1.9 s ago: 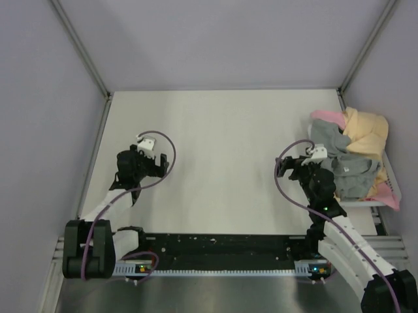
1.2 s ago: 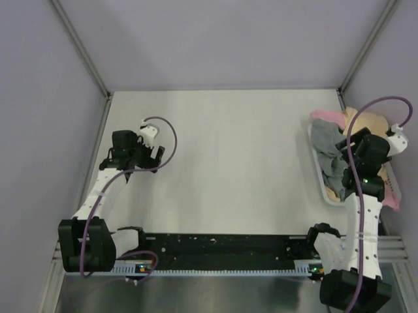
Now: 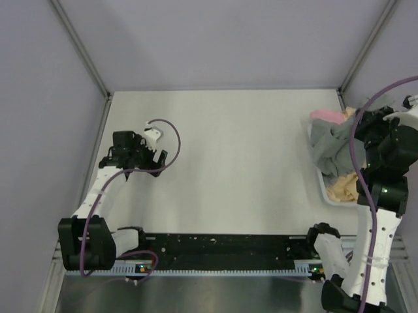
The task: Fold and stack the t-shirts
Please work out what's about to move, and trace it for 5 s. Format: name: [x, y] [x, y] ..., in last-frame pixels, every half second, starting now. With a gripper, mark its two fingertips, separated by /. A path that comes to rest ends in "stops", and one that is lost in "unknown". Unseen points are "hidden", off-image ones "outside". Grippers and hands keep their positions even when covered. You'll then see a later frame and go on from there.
grey t-shirt: [346, 137] [260, 117] [195, 170] [200, 178] [201, 179] [201, 177] [197, 176] [187, 176] [233, 139] [239, 150] [215, 167]
robot's left gripper: [148, 156]/[165, 167] [139, 155]/[158, 163] [133, 153]/[153, 160] [147, 156]/[164, 167] [129, 173]/[146, 185] [107, 196]/[124, 209] [109, 195]/[124, 208] [116, 192]/[116, 192] [91, 121]/[91, 121] [90, 118]/[90, 118] [127, 131]/[127, 131]
robot's right gripper: [360, 110]/[361, 110] [240, 85]/[240, 84] [209, 101]/[210, 101] [240, 131]/[254, 131] [240, 190]/[259, 182] [243, 205]/[243, 204] [244, 182]/[245, 182] [252, 154]/[252, 153] [314, 76]/[314, 76] [378, 78]/[378, 78] [268, 73]/[268, 72]

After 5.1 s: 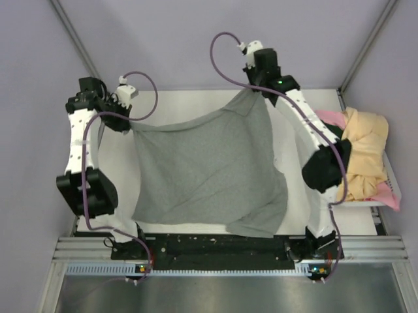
grey t-shirt: [210, 170] [201, 147] [200, 146] [200, 146] [201, 147] [202, 149] [203, 150] [202, 141] [196, 107] [160, 99] [162, 131]
robot's left gripper: [129, 128]/[129, 128] [122, 103]/[138, 107] [125, 150]/[134, 166] [119, 171]/[126, 187] [128, 177]/[133, 193] [140, 188]/[142, 200] [131, 179]/[131, 179] [116, 160]/[116, 160] [112, 76]/[112, 76] [110, 73]/[110, 73] [134, 120]/[134, 120]
robot's right gripper: [256, 80]/[256, 80] [252, 83]/[271, 79] [247, 166]/[265, 161] [245, 213]/[256, 211] [265, 204]/[265, 204] [275, 195]/[275, 195] [279, 177]/[279, 177] [294, 166]/[294, 166] [296, 55]/[296, 55] [336, 44]/[336, 44] [244, 145]/[257, 139]

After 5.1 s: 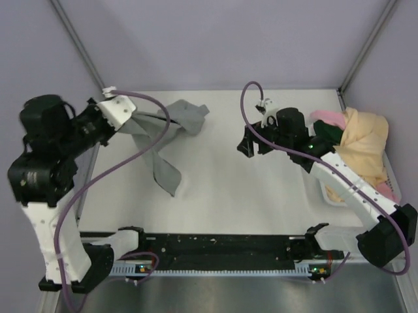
grey t-shirt: [162, 135] [169, 206] [167, 207] [174, 200] [207, 173] [216, 164] [230, 139] [262, 96] [254, 151] [220, 177] [213, 166]
robot's left gripper: [120, 112]/[120, 112] [122, 150]/[122, 150] [123, 157]/[123, 157] [125, 160]/[125, 160] [135, 132]/[135, 132] [142, 172]/[142, 172] [128, 68]/[128, 68] [108, 69]/[108, 69] [106, 95]/[106, 95] [147, 117]/[147, 117] [149, 124]/[149, 124]
robot's right gripper: [238, 147]/[254, 140] [210, 181]/[224, 171] [198, 190]/[205, 185] [213, 178]/[213, 178] [267, 134]/[267, 134] [275, 176]/[275, 176] [300, 35]/[300, 35] [386, 27]/[386, 27] [392, 50]/[392, 50] [288, 95]/[288, 95] [278, 126]/[278, 126]

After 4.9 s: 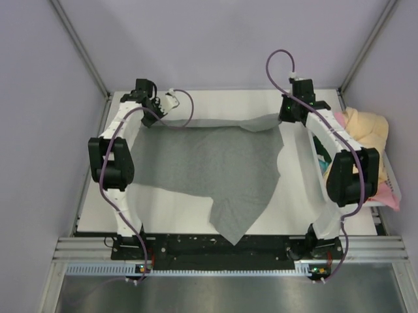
grey t-shirt: [213, 166] [213, 168] [213, 168] [211, 164] [208, 168] stops
robot's left gripper: [151, 124]/[151, 124] [144, 124]/[144, 124] [144, 123]/[144, 123] [147, 96]/[147, 96] [151, 123]/[151, 123] [143, 123]/[143, 123] [143, 116]/[148, 129] [218, 130]/[218, 140] [237, 149]/[237, 159] [242, 149]/[242, 159] [241, 153]/[241, 153]
robot's right gripper: [279, 118]/[280, 118] [271, 139]/[271, 139] [267, 147]/[267, 147] [270, 110]/[271, 110] [267, 142]/[267, 142] [268, 145]/[268, 145] [264, 148]/[265, 148] [265, 143]/[266, 143] stops

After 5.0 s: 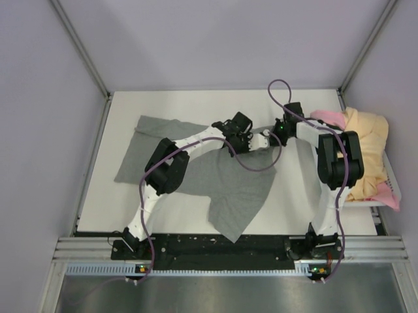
robot's left gripper: [240, 153]/[240, 153] [232, 153]/[232, 153] [228, 158]/[228, 158] [227, 152]/[227, 152] [225, 157]/[225, 157] [213, 153]/[211, 161] [176, 120]/[178, 125] [147, 132]/[151, 136] [140, 137]/[148, 145] [138, 166]/[141, 179] [136, 175]/[139, 187]
robot's right gripper: [265, 144]/[266, 144] [264, 160]/[264, 160] [259, 169]/[259, 169] [258, 163]/[258, 163] [254, 173]/[254, 173] [258, 180]/[266, 182] [269, 141]/[269, 141] [272, 133]/[272, 133] [276, 123]/[282, 124] [240, 175]/[252, 156] [251, 228]/[247, 214]

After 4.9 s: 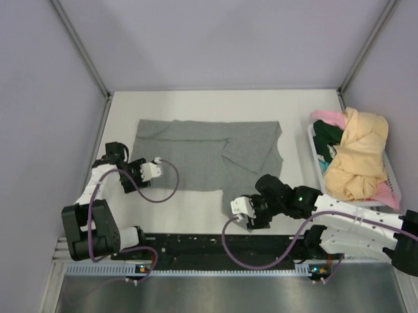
grey t-shirt: [210, 164] [210, 164] [212, 160] [208, 150] [205, 144] [205, 142] [207, 143] [207, 150] [209, 163] [209, 160] [208, 158]
robot's left gripper: [136, 175]/[138, 188] [138, 182]/[139, 185] [137, 178]/[137, 178] [139, 158]/[139, 158] [135, 151]/[135, 151] [140, 147]/[140, 147] [138, 148]/[138, 148] [139, 174]/[139, 174] [137, 187]/[137, 187] [138, 165]/[138, 165] [143, 162]/[143, 162]
robot's right gripper: [249, 225]/[246, 210] [252, 234]/[248, 225] [251, 207]/[251, 207] [256, 150]/[256, 150] [258, 125]/[258, 125] [261, 122]/[261, 122] [270, 130]/[270, 130] [278, 167]/[278, 167] [287, 191]/[287, 191] [279, 158]/[279, 158] [275, 141]/[275, 141]

